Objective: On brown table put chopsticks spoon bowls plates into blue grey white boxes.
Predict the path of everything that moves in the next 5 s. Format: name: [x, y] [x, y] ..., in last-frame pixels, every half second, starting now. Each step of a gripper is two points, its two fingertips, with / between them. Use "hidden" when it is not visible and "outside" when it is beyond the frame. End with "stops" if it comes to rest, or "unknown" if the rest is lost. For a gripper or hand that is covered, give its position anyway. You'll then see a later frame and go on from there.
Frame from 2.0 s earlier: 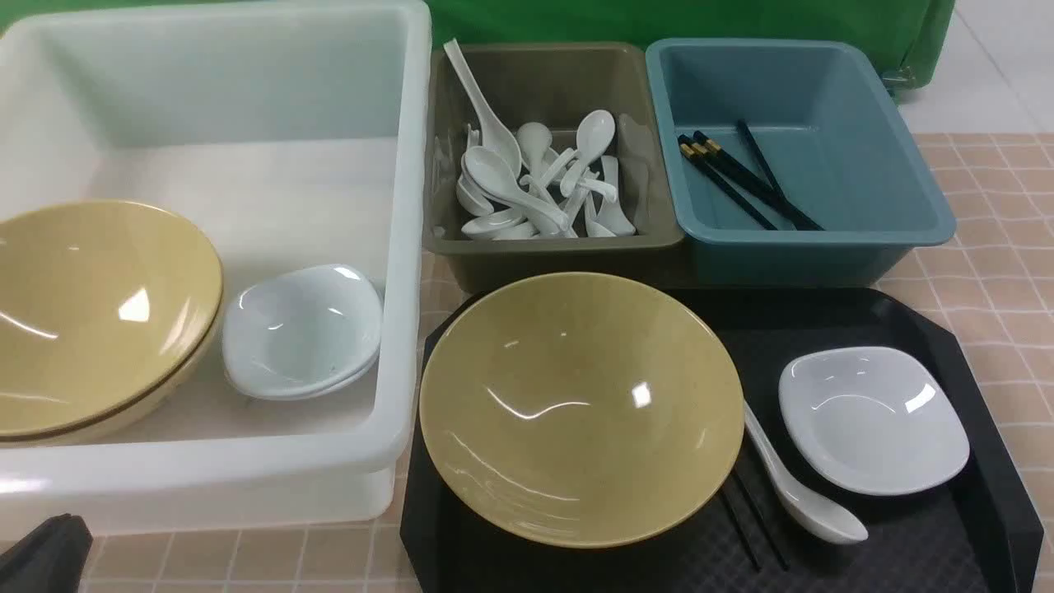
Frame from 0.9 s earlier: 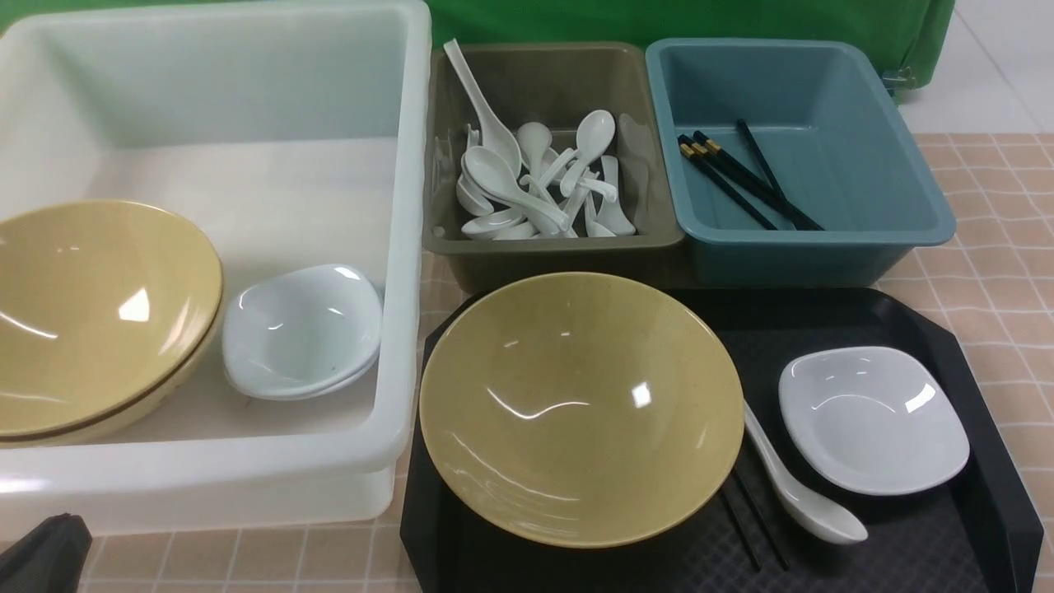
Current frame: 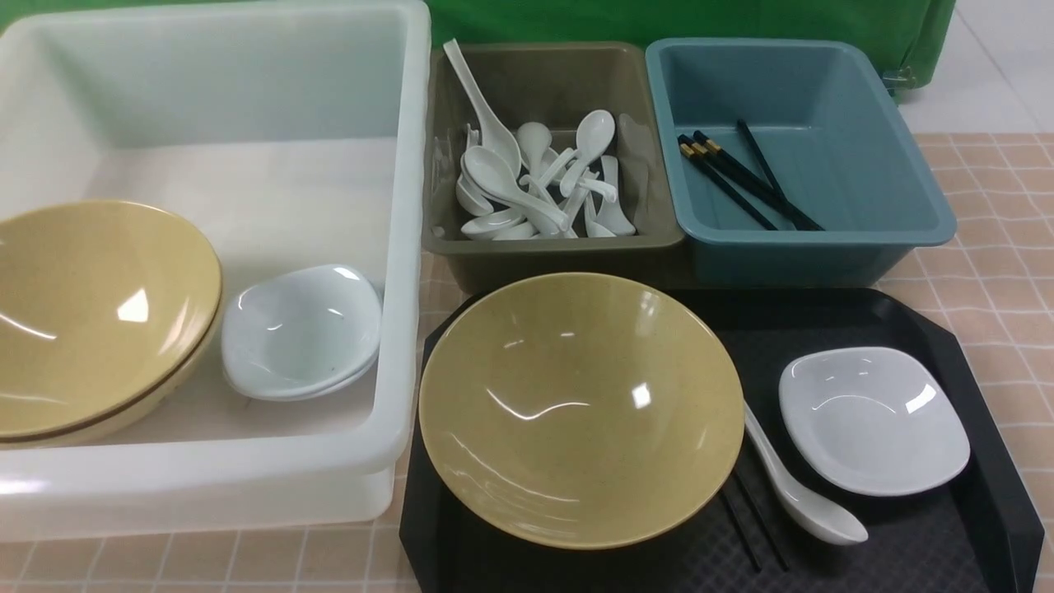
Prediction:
large yellow bowl: [581, 409] [581, 409] [581, 409] [585, 410] [598, 415] [620, 420] [641, 425] [598, 320] [371, 184] [79, 246] [71, 283]
robot's left gripper: outside outside [279, 245]/[279, 245] [618, 373]/[619, 373] [764, 441]/[765, 441] [517, 254]/[551, 274] [504, 346]/[550, 374] [568, 296]/[569, 296] [2, 34]/[3, 34] outside outside
robot's right gripper: outside outside [1032, 489]/[1037, 486] [963, 487]/[968, 484] [961, 478]/[966, 474] [962, 471]/[967, 468] [962, 469]/[968, 465] [962, 469]/[968, 465] [962, 468]/[968, 465] [949, 476]/[955, 472] [949, 476]/[955, 472]

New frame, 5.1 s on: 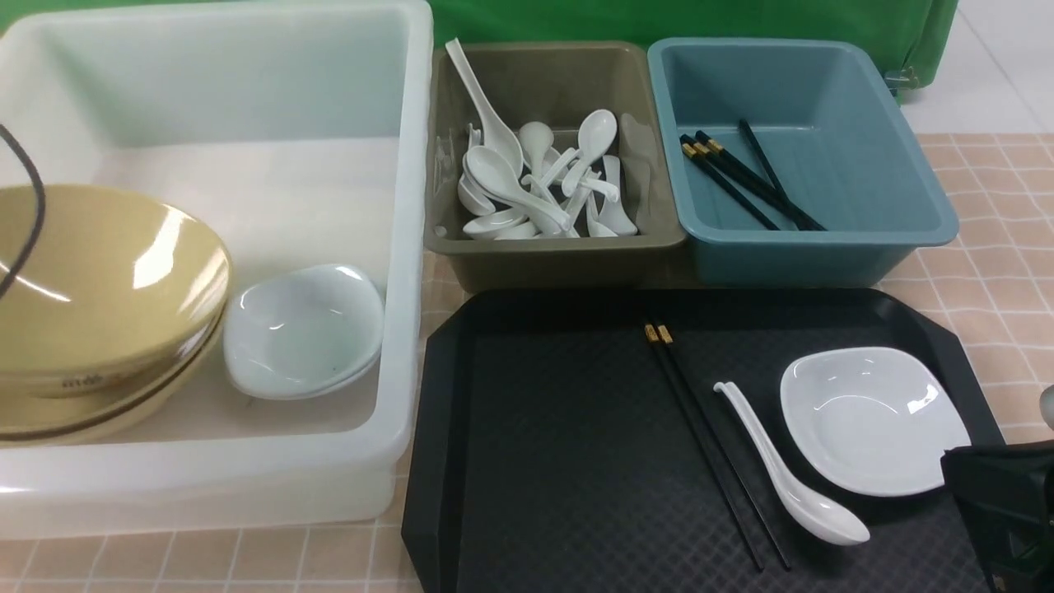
small white dish: [875, 420] [875, 420] [875, 420] [840, 428] [833, 430] [809, 425] [593, 125] [273, 216] [306, 259] [306, 323] [306, 323]
white soup spoon: [790, 473] [790, 473] [790, 473] [784, 474] [782, 474] [759, 478] stops
robot's left gripper: outside outside/[5, 142] [204, 384]/[204, 384] [89, 474]/[89, 474] [73, 461]/[74, 461] [68, 457]/[69, 457] [50, 448]/[50, 448] [50, 448]/[51, 448] [50, 448]/[51, 448] [51, 448]/[52, 448] [106, 480]/[107, 480]
robot's right gripper: [949, 476]/[955, 472] [941, 496]/[950, 491] [880, 417]/[929, 396] [779, 434]/[805, 422] [834, 364]/[888, 353] [846, 409]/[865, 408] [644, 98]/[651, 97] [327, 178]/[335, 174] [361, 228]/[373, 221] [341, 209]/[399, 171] [732, 294]/[792, 262]

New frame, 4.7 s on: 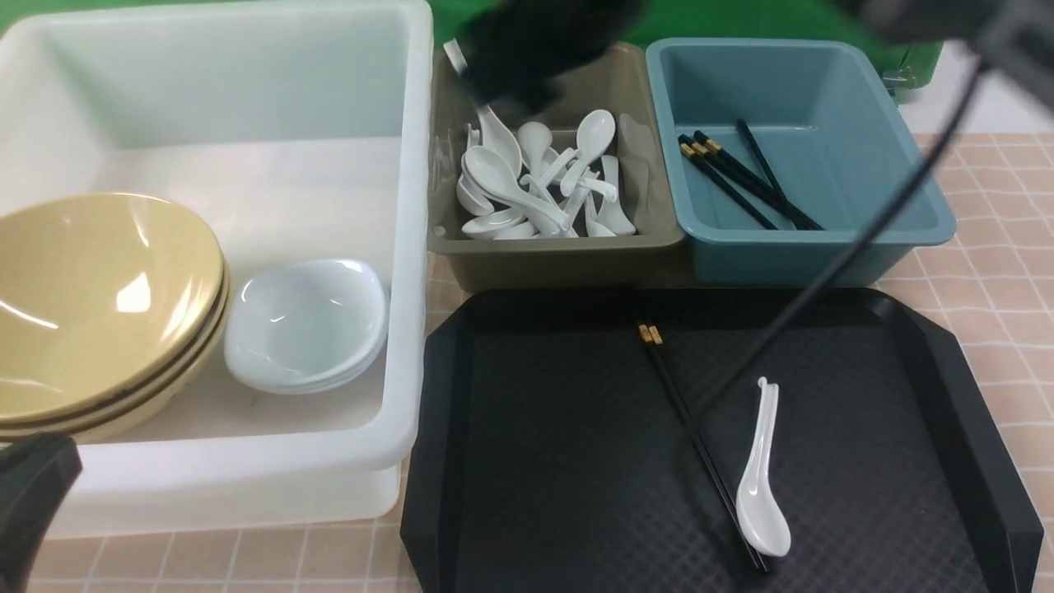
white soup spoon: [762, 474] [762, 474] [799, 469] [705, 375] [611, 280] [535, 204] stops
black chopstick with gold band: [708, 446] [708, 446] [708, 446] [708, 446] [708, 446] [706, 445] [692, 440] [689, 434] [720, 423] [718, 428] [711, 404]
black chopstick with gold band: [700, 446] [700, 446] [700, 446] [700, 446] [700, 446] [696, 445] [679, 439] [666, 435] stops
robot's left gripper: [66, 450]/[67, 451] [107, 480]/[107, 480] [95, 463]/[95, 463] [87, 450]/[88, 450] [87, 455]/[88, 456] [104, 458]/[105, 458] [117, 455]/[118, 455] stops
robot's right gripper: [522, 99]/[582, 52] [747, 390]/[812, 372] [750, 433]/[766, 430] [660, 87]/[672, 84] [588, 111]/[640, 88] [714, 312]/[758, 282] [680, 469]/[708, 452] [680, 442]/[689, 437] [695, 407]/[700, 404] [701, 425]/[725, 413] [705, 426]/[710, 421]

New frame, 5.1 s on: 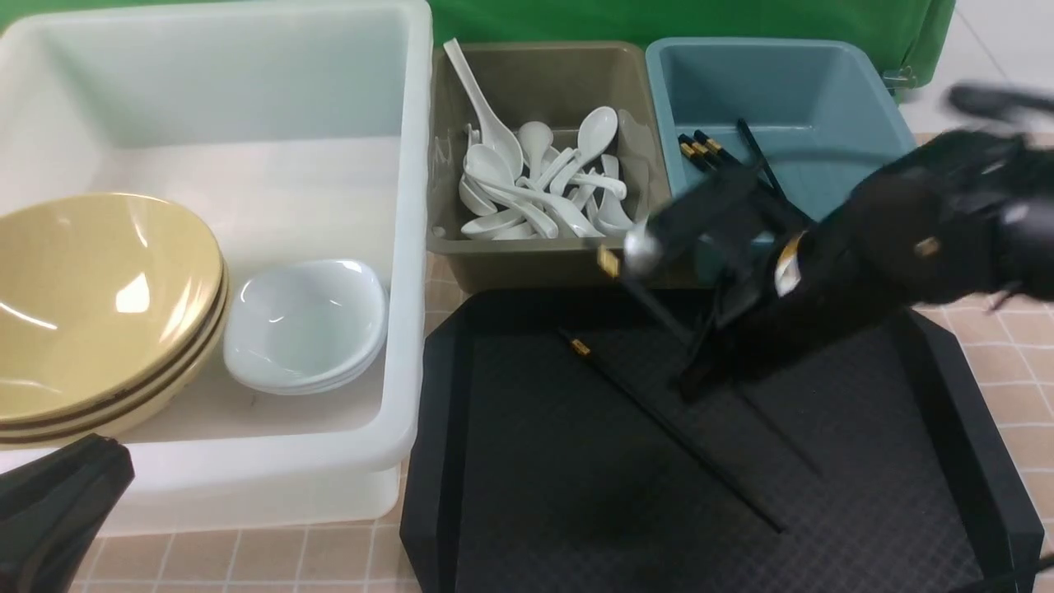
black chopstick with gold band: [708, 361] [766, 99] [795, 163] [800, 176] stops
black chopstick with gold band: [672, 430] [672, 430] [672, 430] [685, 414] [688, 414] [674, 422] [677, 118] [716, 102] [762, 178] stops
robot's right gripper: [704, 368]/[709, 363] [747, 48]/[761, 43] [685, 300]/[717, 279] [612, 415]/[620, 407] [654, 362]/[666, 353] [640, 406]/[655, 395] [653, 184]/[658, 179] [763, 33]/[804, 19] outside [1047, 486]/[1052, 483] outside

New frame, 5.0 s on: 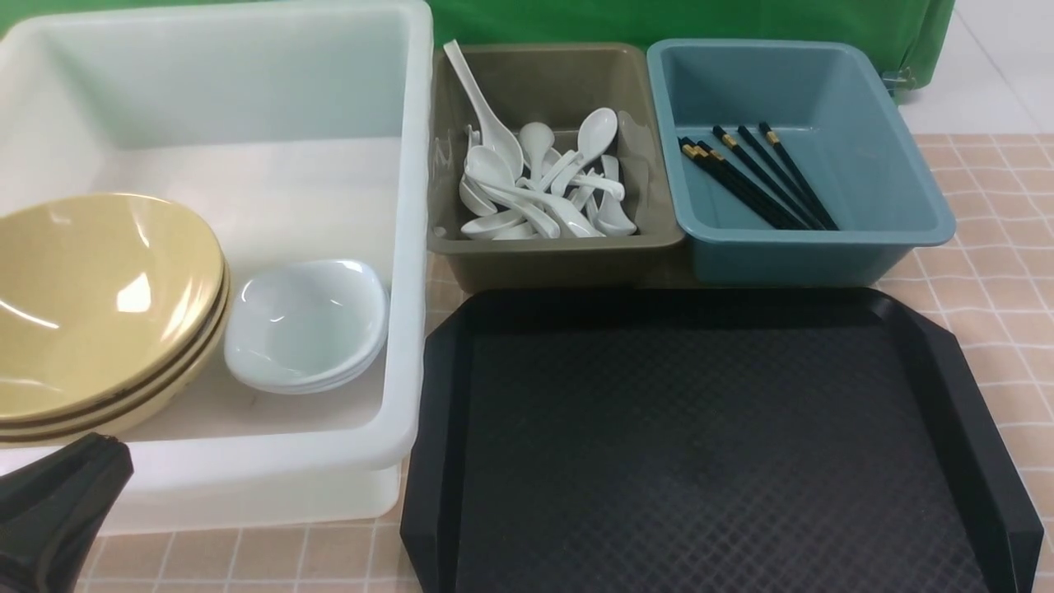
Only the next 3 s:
robot's left gripper: [117, 452]/[118, 452] [119, 453]/[119, 454] [119, 454]/[120, 455] [82, 526]/[83, 526] [111, 538]/[112, 538] stops

